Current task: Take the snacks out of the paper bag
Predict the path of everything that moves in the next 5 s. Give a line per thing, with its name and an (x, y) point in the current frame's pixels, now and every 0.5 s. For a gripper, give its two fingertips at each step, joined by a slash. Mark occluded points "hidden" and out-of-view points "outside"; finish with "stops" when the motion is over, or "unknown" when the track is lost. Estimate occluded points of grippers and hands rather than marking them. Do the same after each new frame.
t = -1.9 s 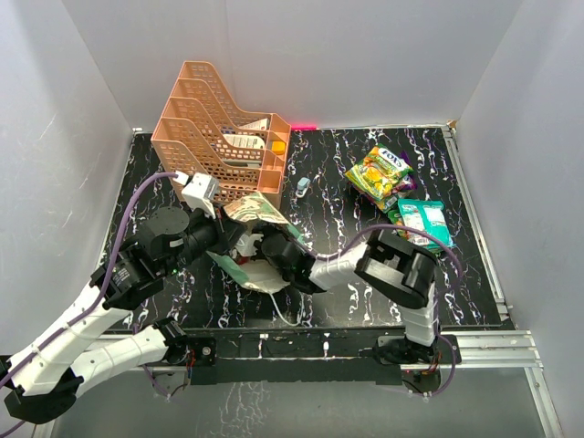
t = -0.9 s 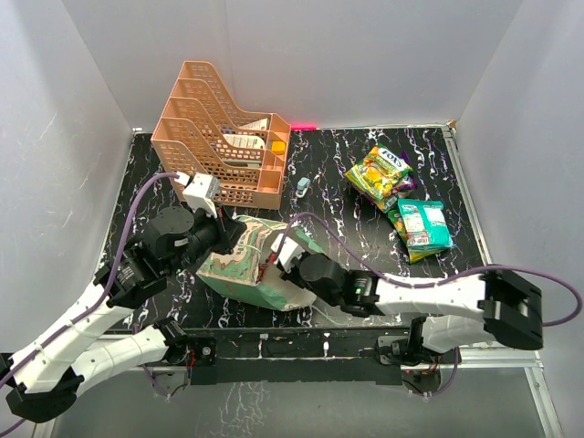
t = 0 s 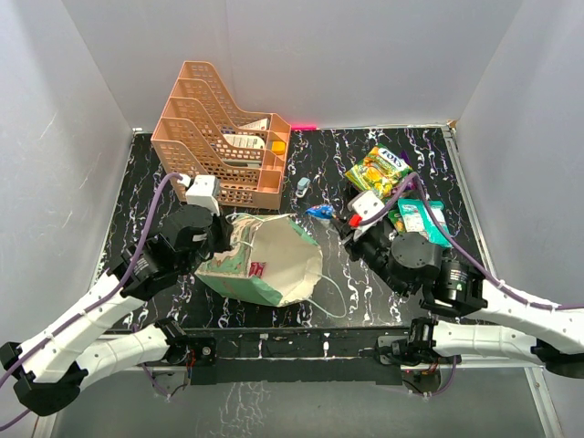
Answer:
green paper bag: (260, 261) (256, 256) (254, 253) (255, 254) (260, 263) (253, 273) (247, 270) (248, 261) (243, 260) (238, 257) (232, 249)
small blue snack packet: (322, 213) hidden hidden hidden hidden (415, 204) stops
robot's left gripper: (231, 226)/(232, 226) (221, 214)/(222, 214) (222, 199)/(223, 199) (233, 194)/(234, 194) (271, 230)/(271, 231) (260, 238)/(261, 239) (247, 233)/(248, 233) (247, 233)/(247, 233) (250, 240)/(251, 241) (256, 241)/(257, 241) (270, 243)/(270, 244)
robot's right gripper: (331, 217)/(335, 215) (393, 181)/(397, 181) (425, 201)/(428, 202) (415, 204)/(422, 207) (385, 186)/(407, 191) (307, 251)/(323, 243) (291, 266)/(307, 249) (279, 301)/(277, 278) (250, 283)/(247, 266) (235, 273)/(232, 255) (222, 257)/(222, 238)

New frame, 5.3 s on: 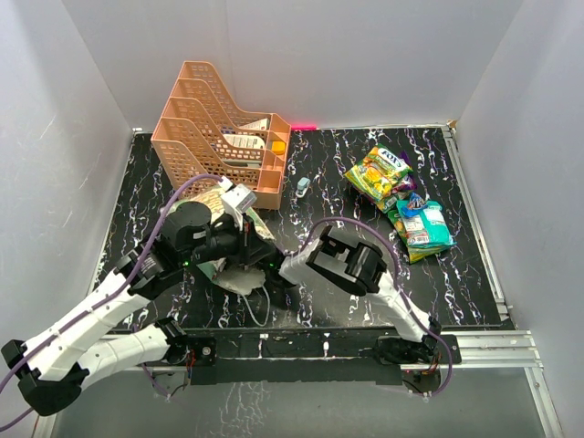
green paper bag: (226, 241) (240, 251) (253, 258) (255, 260) (253, 262) (240, 260) (232, 252) (227, 253) (216, 267) (213, 283) (210, 283)
robot's left gripper: (275, 248)/(275, 248) (268, 246)/(269, 247) (245, 246)/(245, 246) (235, 255)/(236, 255) (234, 255)/(235, 255) (241, 255)/(242, 256) (251, 240)/(252, 240) (252, 238)/(252, 238) (264, 243)/(265, 243) (276, 234)/(277, 235) (287, 241)/(288, 242)
robot's right gripper: (211, 244)/(212, 226) (226, 241)/(226, 239) (238, 255)/(238, 253) (243, 259)/(244, 256) (260, 259)/(260, 257) (251, 271)/(254, 258) (246, 264)/(249, 251) (240, 259)/(241, 245) (224, 261)/(224, 246) (227, 285)/(225, 266) (200, 278)/(198, 259)

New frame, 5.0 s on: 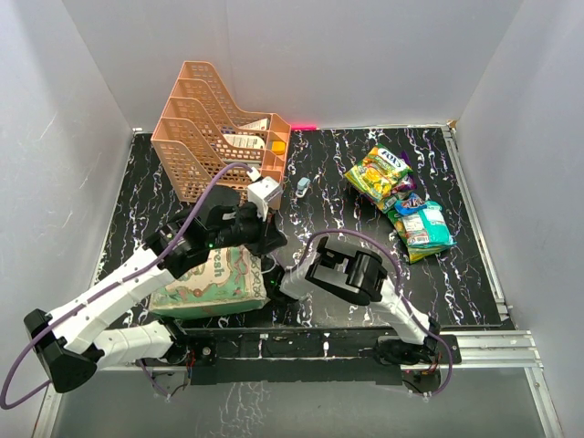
green paper bag: (210, 283) (212, 283) (218, 282) (229, 276) (233, 264) (232, 260) (227, 259) (208, 249) (198, 243) (213, 251) (223, 255)
robot's left gripper: (287, 241)/(288, 242) (269, 248)/(269, 248) (244, 252)/(245, 252) (239, 245)/(240, 246) (243, 242)/(244, 242) (239, 240)/(240, 241) (243, 236)/(244, 236) (274, 237)/(274, 238) (272, 249)/(273, 249) (256, 249)/(257, 249) (252, 245)/(253, 246)
robot's right gripper: (199, 276)/(197, 257) (206, 253)/(206, 250) (236, 252)/(236, 250) (258, 276)/(259, 260) (275, 299)/(285, 279) (286, 271)/(303, 272) (264, 275)/(272, 278) (241, 273)/(243, 273) (227, 259)/(228, 259) (249, 265)/(259, 267) (277, 305)/(287, 285)

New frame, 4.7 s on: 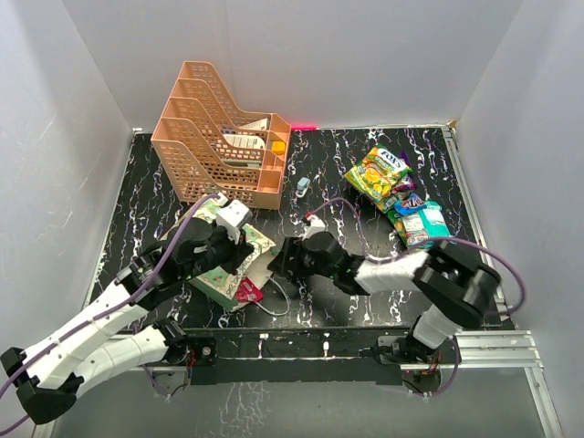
green paper bag: (222, 255) (225, 255) (225, 255) (225, 255) (224, 256) (233, 248) (271, 246) (281, 249) (275, 251) (269, 252) (263, 252)
small red snack packet: (247, 291) (246, 290) (244, 288) (243, 286) (243, 272) (295, 243) (348, 209) (359, 197) hidden hidden (416, 217)
robot's left gripper: (253, 247)/(254, 248) (251, 246)/(252, 246) (251, 246)/(251, 246) (252, 247)/(253, 248) (246, 236)/(247, 236) (237, 198)/(238, 198) (243, 181)/(244, 181) (216, 218)/(220, 218) (202, 215)/(229, 216) (185, 210)/(221, 215) (174, 208)/(211, 215)
robot's right gripper: (268, 267)/(285, 266) (266, 316)/(266, 294) (242, 303)/(240, 291) (238, 301)/(237, 289) (241, 284)/(242, 279) (290, 265)/(293, 260) (354, 212)/(358, 211) (357, 212)/(361, 211) (388, 188)/(392, 188) (430, 215)/(433, 216) (414, 209)/(432, 216)

